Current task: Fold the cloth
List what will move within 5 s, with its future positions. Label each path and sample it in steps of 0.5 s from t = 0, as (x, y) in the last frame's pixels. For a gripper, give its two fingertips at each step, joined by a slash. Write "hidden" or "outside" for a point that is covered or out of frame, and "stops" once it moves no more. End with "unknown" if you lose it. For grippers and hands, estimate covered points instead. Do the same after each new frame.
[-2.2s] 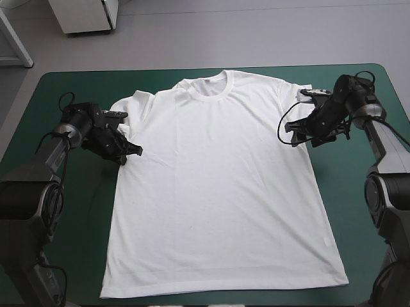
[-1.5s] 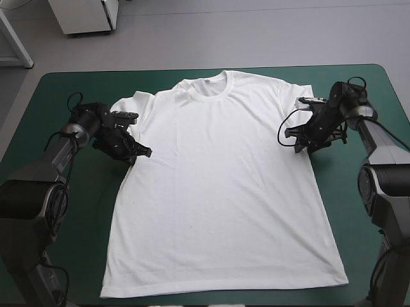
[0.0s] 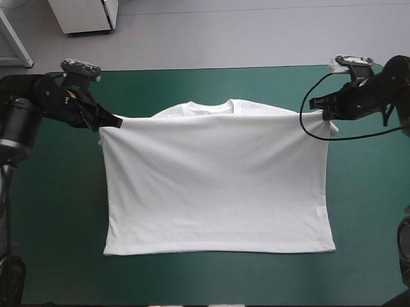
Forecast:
white T-shirt: (218, 177) (217, 126) (216, 75) (218, 69) (220, 112) (221, 133) (223, 149) (223, 165) (223, 171) (222, 175) (222, 175)
left gripper: (102, 130)/(99, 130) (101, 90)/(99, 90) (100, 50)/(98, 50) (107, 48)/(104, 48) (117, 91)/(115, 92) (117, 132)/(115, 133) (115, 168)/(112, 169) (114, 195)/(111, 196) (114, 200)/(105, 202) (114, 189)/(101, 195) (114, 154)/(101, 166)
right gripper: (324, 119)/(326, 120) (325, 79)/(327, 80) (326, 39)/(329, 41) (325, 41)/(328, 42) (321, 86)/(323, 88) (321, 131)/(323, 133) (323, 179)/(326, 180) (324, 212)/(327, 213) (325, 206)/(331, 209) (325, 197)/(334, 199) (322, 181)/(337, 183)

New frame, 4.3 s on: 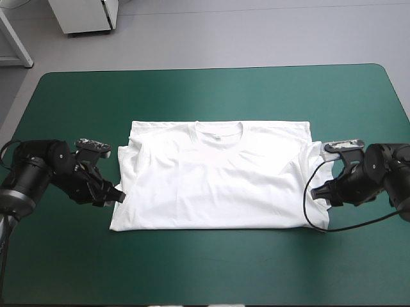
left gripper: (114, 203)/(101, 206) (114, 167)/(101, 177) (113, 134)/(101, 150) (115, 135)/(101, 151) (117, 136)/(103, 152) (121, 137)/(105, 153) (114, 137)/(96, 156) (104, 137)/(86, 159) (97, 165)/(82, 186) (110, 212)/(98, 218) (124, 220)/(103, 218)
right gripper: (326, 203)/(333, 206) (323, 187)/(336, 189) (321, 173)/(338, 174) (321, 173)/(326, 173) (316, 144)/(318, 146) (282, 157)/(284, 158) (283, 159)/(287, 159) (294, 152)/(299, 150) (310, 177)/(317, 178) (318, 201)/(325, 203) (320, 206)/(325, 206)

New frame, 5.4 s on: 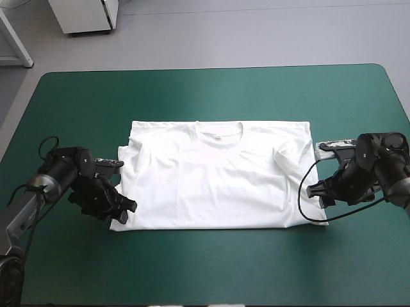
white T-shirt: (220, 175) (220, 175) (220, 175) (220, 175) (219, 165) (219, 155) (219, 148) (221, 144) stops
left gripper: (125, 223)/(103, 220) (122, 230)/(111, 229) (116, 225)/(112, 224) (120, 221)/(117, 221) (116, 199)/(113, 199) (111, 174)/(108, 175) (115, 151)/(112, 152) (128, 130)/(125, 131) (135, 123)/(132, 124) (133, 118)/(128, 119) (137, 103)/(127, 108)
right gripper: (320, 208)/(325, 206) (320, 209)/(325, 207) (316, 214)/(340, 211) (315, 225)/(331, 225) (318, 204)/(328, 204) (322, 178)/(327, 178) (319, 153)/(322, 154) (310, 131)/(314, 132) (308, 120)/(312, 121) (309, 113)/(319, 115) (319, 100)/(337, 104)

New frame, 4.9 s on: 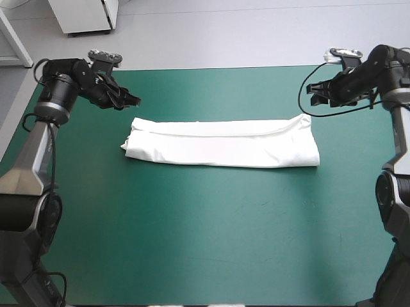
white T-shirt: (224, 143) (224, 143) (224, 143) (224, 143) (224, 143) (224, 143) (222, 143) (220, 142) (219, 139) (219, 135) (217, 132)
left gripper: (130, 106)/(120, 109) (156, 92)/(147, 102) (189, 120)/(185, 121) (208, 134)/(205, 134) (215, 149)/(211, 149) (215, 150)/(211, 150) (215, 150)/(211, 150) (215, 150)/(211, 150) (214, 149)/(210, 149) (213, 149)/(209, 149) (209, 135)/(205, 135)
right gripper: (311, 104)/(331, 107) (341, 86)/(356, 94) (353, 125)/(363, 132) (335, 135)/(344, 136) (310, 138)/(329, 142) (303, 139)/(319, 147) (290, 139)/(306, 147) (283, 140)/(293, 145) (281, 131)/(286, 133) (278, 114)/(282, 116) (274, 104)/(276, 107)

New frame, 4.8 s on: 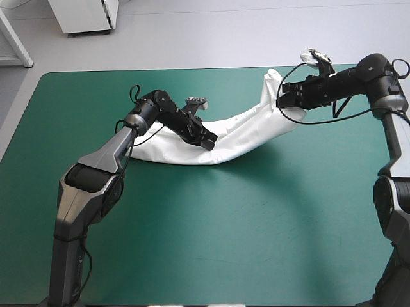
white T-shirt: (218, 132) (216, 132) (206, 133) (188, 137) (177, 140) (176, 142) (176, 142) (176, 142) (176, 142) (175, 142) (193, 139)
left gripper: (213, 149)/(209, 149) (204, 119)/(200, 119) (186, 86)/(182, 88) (163, 61)/(159, 65) (153, 65)/(149, 69) (146, 68)/(142, 72) (147, 78)/(143, 83) (149, 86)/(145, 90) (154, 85)/(150, 90) (156, 86)/(152, 90) (153, 83)/(149, 88)
right gripper: (277, 105)/(279, 107) (270, 104)/(272, 106) (242, 106)/(245, 109) (193, 115)/(195, 118) (162, 126)/(165, 129) (156, 126)/(160, 129) (197, 99)/(207, 102) (224, 126)/(242, 127) (219, 138)/(235, 139) (208, 139)/(221, 142) (224, 136)/(231, 140)

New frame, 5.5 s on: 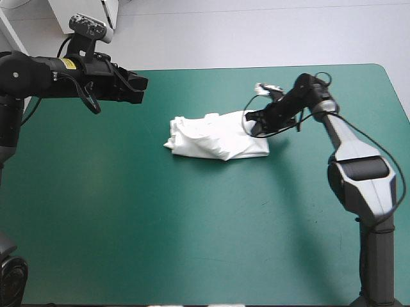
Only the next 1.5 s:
white T-shirt: (218, 136) (310, 148) (340, 153) (340, 155)
right gripper: (252, 134)/(255, 136) (346, 155)/(349, 157) (375, 156)/(379, 158) (374, 158)/(388, 163)

